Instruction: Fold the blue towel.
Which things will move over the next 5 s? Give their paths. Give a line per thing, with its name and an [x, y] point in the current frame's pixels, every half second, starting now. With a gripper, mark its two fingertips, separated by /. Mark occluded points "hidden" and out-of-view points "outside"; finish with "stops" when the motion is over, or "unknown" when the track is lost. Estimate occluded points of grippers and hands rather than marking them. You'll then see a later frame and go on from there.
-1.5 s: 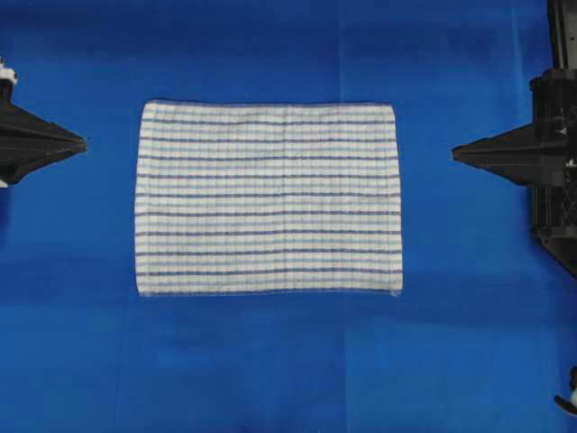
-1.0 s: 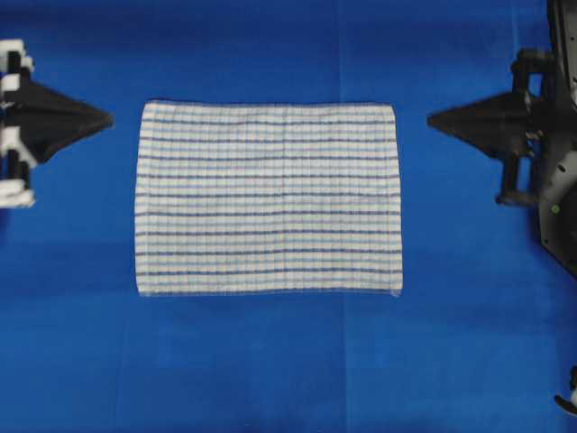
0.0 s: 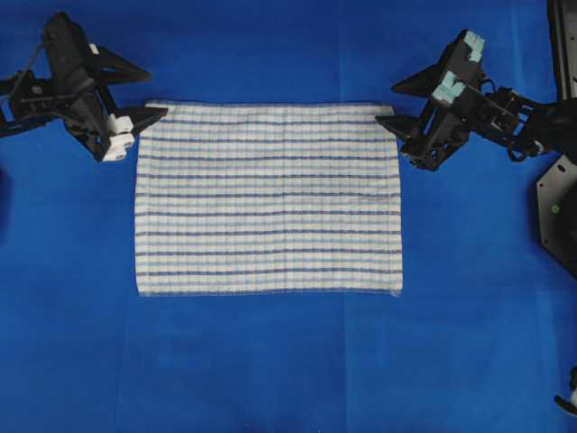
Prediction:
blue-striped white towel: [269, 198] [268, 196] [268, 194] [268, 193] [268, 205] [268, 228] [268, 239] stops
robot's left gripper: [148, 76]/[167, 114] [154, 94]/[168, 120] [162, 106]/[164, 110] [158, 98]/[160, 102] [161, 130]/[162, 134] [147, 194]/[147, 199] [155, 233]/[155, 238] [154, 242]/[154, 247] [158, 227]/[153, 264] [166, 203]/[164, 241] [175, 180]/[176, 216]
robot's right gripper: [377, 118]/[398, 87] [379, 116]/[395, 94] [384, 110]/[386, 107] [384, 101]/[386, 97] [384, 129]/[386, 125] [403, 181]/[404, 177] [403, 216]/[403, 211] [390, 244]/[391, 240] [387, 271]/[390, 235] [379, 231]/[388, 184] [371, 203]/[385, 160]

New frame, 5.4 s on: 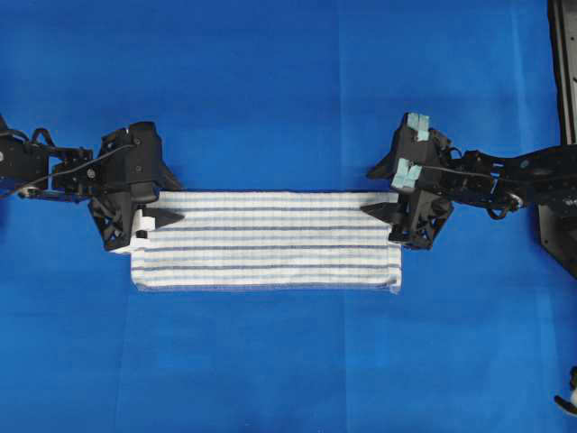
blue-striped white towel: [267, 240] [267, 240] [268, 233] [279, 213] [311, 189] [342, 164] [359, 173] [324, 178] [309, 181] [304, 176] [295, 172]
robot's left gripper: [179, 187]/[180, 218] [182, 203]/[182, 207] [183, 200]/[183, 205] [204, 216]/[204, 222] [272, 240]/[273, 246] [353, 249]/[354, 254] [373, 256]/[374, 262] [318, 251]/[319, 255] [295, 256]/[296, 260] [289, 258]/[291, 263] [262, 262]/[273, 294]
robot's right gripper: [361, 210]/[373, 174] [365, 204]/[366, 201] [369, 197]/[370, 194] [362, 152]/[363, 149] [337, 64]/[338, 62] [344, 35]/[345, 32] [359, 44]/[361, 41] [306, 47]/[307, 44] [281, 55]/[282, 52] [275, 59]/[276, 56] [261, 69]/[281, 20]

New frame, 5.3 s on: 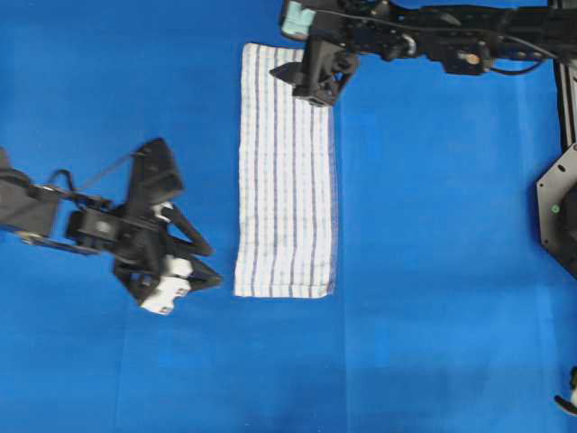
blue-striped white towel: [287, 171] [287, 171] [287, 171] [287, 171] [287, 171] [287, 171] [287, 169] [288, 166] [288, 165] [289, 180] [289, 202]
robot's left gripper: [211, 252]/[223, 284] [196, 173]/[203, 210] [191, 102]/[203, 139] [218, 68]/[234, 103] [230, 31]/[250, 60] [244, 36]/[264, 63] [255, 52]/[258, 57] [255, 52]/[259, 57] [253, 41]/[257, 46] [261, 76]/[264, 82] [258, 166]/[259, 173]
robot's right gripper: [267, 69]/[286, 21] [320, 76]/[342, 26] [357, 93]/[380, 46] [341, 74]/[367, 30] [321, 63]/[350, 27] [321, 70]/[352, 37] [328, 60]/[332, 56] [328, 60]/[331, 56] [327, 48]/[330, 44] [327, 82]/[330, 77] [335, 153]/[337, 148]

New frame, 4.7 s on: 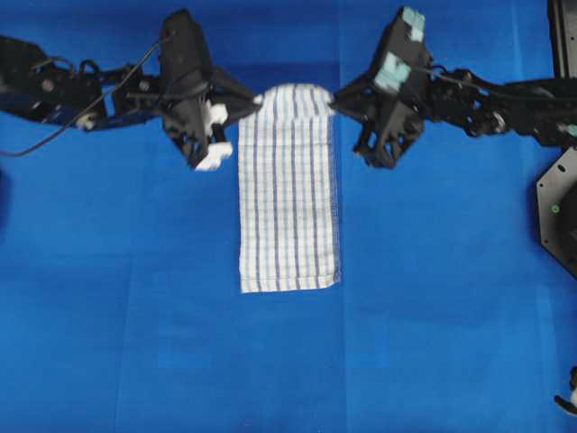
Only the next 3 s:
blue-striped white towel: [289, 189] [289, 211] [288, 224] stops
robot's left gripper: [259, 105]/[261, 112] [260, 201]/[260, 209] [259, 244]/[259, 252] [259, 249]/[259, 257] [259, 251]/[259, 258] [253, 228]/[250, 288] [209, 207]/[201, 274]
robot's right gripper: [332, 107]/[335, 102] [333, 177]/[335, 171] [334, 217]/[336, 211] [335, 228]/[337, 223] [334, 248]/[340, 221] [328, 257]/[338, 207] [364, 243]/[366, 185]

